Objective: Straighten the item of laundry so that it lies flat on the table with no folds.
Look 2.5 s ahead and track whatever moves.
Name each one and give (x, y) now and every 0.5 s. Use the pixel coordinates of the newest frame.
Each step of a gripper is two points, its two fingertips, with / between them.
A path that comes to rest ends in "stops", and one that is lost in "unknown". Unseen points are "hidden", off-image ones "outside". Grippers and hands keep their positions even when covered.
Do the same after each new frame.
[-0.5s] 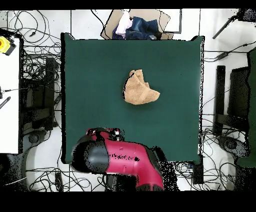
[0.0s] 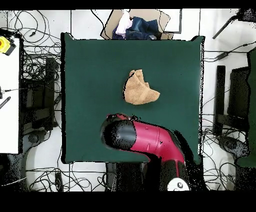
gripper: (119, 118)/(128, 118) (122, 115)/(130, 116) (123, 116)/(130, 117) (125, 116)/(132, 117) (126, 115)/(133, 116) (123, 114)/(131, 114)

